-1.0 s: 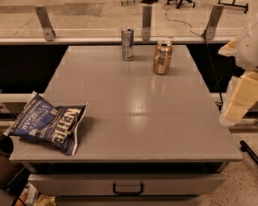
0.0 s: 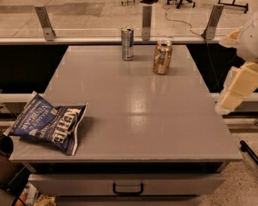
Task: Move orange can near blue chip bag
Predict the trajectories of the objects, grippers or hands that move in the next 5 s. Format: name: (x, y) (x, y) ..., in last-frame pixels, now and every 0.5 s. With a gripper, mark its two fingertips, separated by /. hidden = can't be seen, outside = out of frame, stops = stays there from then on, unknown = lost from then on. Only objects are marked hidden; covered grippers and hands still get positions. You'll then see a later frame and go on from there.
robot gripper: (220, 110)/(221, 42) (209, 88)/(224, 30) (198, 72)/(221, 24) (186, 71)/(209, 31) (174, 70)/(196, 38) (168, 70)/(190, 40) (160, 69)/(182, 41) (156, 68)/(176, 42) (150, 66)/(168, 47) (150, 63)/(159, 52) (150, 62)/(155, 54)

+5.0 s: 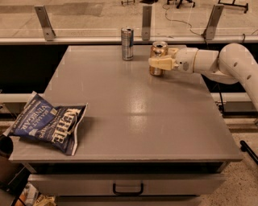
orange can: (158, 59) (158, 58) (161, 54) (162, 54) (157, 64) (151, 75) (139, 88) (127, 102) (119, 113) stops
robot gripper: (150, 62)/(155, 54) (149, 61)/(154, 53) (152, 57)/(157, 48) (153, 58)/(158, 48) (147, 69)/(152, 58) (140, 81)/(146, 68) (128, 95)/(134, 81) (116, 109)/(122, 93) (108, 121)/(114, 105) stops

